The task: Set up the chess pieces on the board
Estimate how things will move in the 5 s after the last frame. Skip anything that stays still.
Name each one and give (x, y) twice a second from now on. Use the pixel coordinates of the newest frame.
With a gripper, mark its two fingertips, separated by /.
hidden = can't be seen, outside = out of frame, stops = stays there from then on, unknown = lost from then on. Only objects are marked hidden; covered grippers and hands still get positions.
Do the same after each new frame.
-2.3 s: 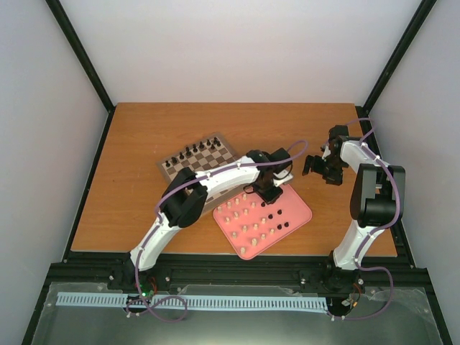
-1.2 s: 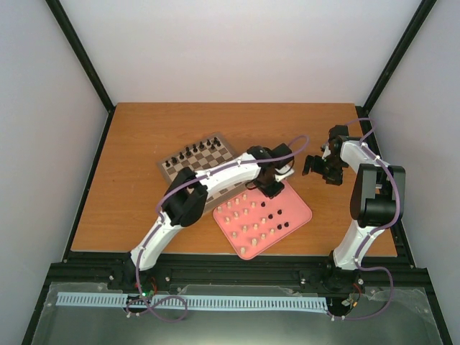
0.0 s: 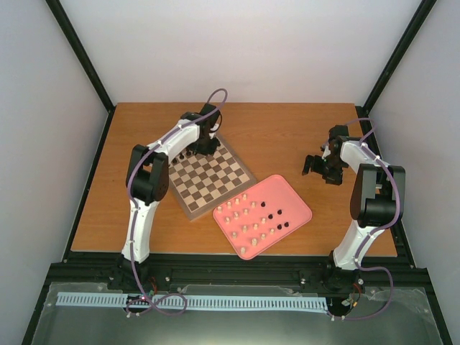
robot's left gripper: (204, 153)/(206, 153) (205, 150)/(206, 151) (205, 150)/(208, 151) (204, 152)/(209, 154) (201, 140)/(215, 145) (255, 184)/(266, 195) (256, 198)/(264, 207) (260, 202)/(267, 210) (263, 204)/(266, 207) (264, 199)/(265, 200) (222, 155)/(223, 155)

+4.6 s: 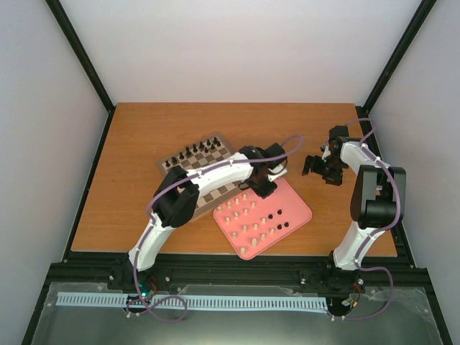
robot's left gripper: (262, 191)/(263, 192) (206, 153)/(207, 154) (199, 156)/(201, 157) (198, 156)/(199, 156) (197, 155)/(200, 155) (196, 154)/(202, 156) (196, 140)/(211, 144) (249, 178)/(260, 187) (266, 199)/(274, 210) (272, 204)/(277, 212) (268, 214)/(272, 220)

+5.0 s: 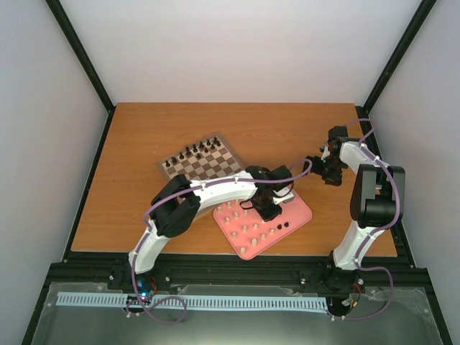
robot's left gripper: (268, 214)/(272, 220) (269, 216)/(273, 221) (272, 217)/(273, 218) (270, 213)/(271, 215) (266, 183)/(267, 184) (205, 156)/(207, 156) (190, 160)/(191, 160) stops
robot's right gripper: (302, 175)/(325, 183) (302, 175)/(325, 184) (302, 175)/(325, 184) (302, 175)/(325, 184) (302, 175)/(325, 184) (302, 175)/(325, 183) (302, 175)/(325, 183) (302, 175)/(325, 184) (303, 171)/(326, 179) (304, 165)/(327, 173) (304, 165)/(327, 173)

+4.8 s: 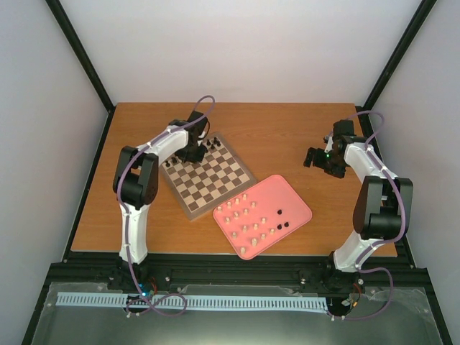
robot's left gripper: (189, 160)/(193, 161) (188, 161)/(194, 162) (187, 151)/(198, 153) (237, 173)/(250, 183) (270, 196)/(279, 208) (277, 207)/(282, 213) (281, 210)/(284, 214) (281, 211)/(283, 214) (280, 212)/(281, 213) (271, 199)/(272, 201) (220, 145)/(222, 146)

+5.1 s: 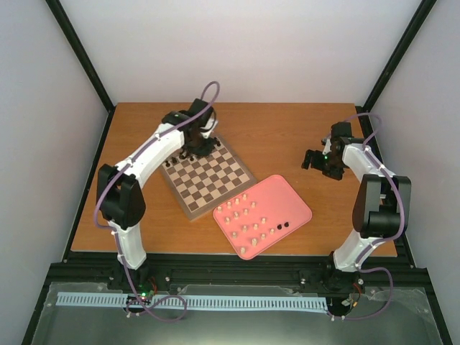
robot's left gripper: (203, 151)/(204, 151) (182, 158)/(183, 159) (183, 164)/(185, 164) (184, 162)/(186, 162) (184, 161)/(186, 162) (183, 163)/(187, 164) (183, 163)/(187, 164) (182, 161)/(190, 163) (190, 158)/(200, 160) (263, 182)/(271, 193) (285, 215)/(291, 228)

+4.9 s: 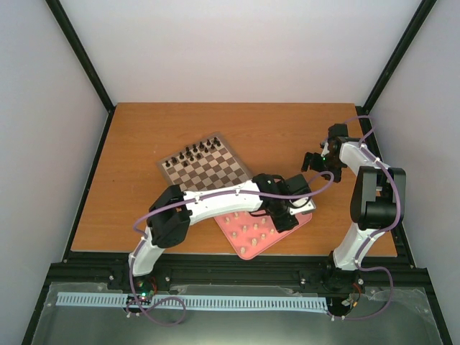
robot's left gripper: (284, 215)/(290, 228) (283, 223)/(287, 233) (289, 221)/(292, 229) (287, 220)/(290, 227) (285, 219)/(287, 223) (285, 219)/(286, 221) (277, 191)/(278, 192) (210, 156)/(212, 157) (177, 161)/(178, 161) stops

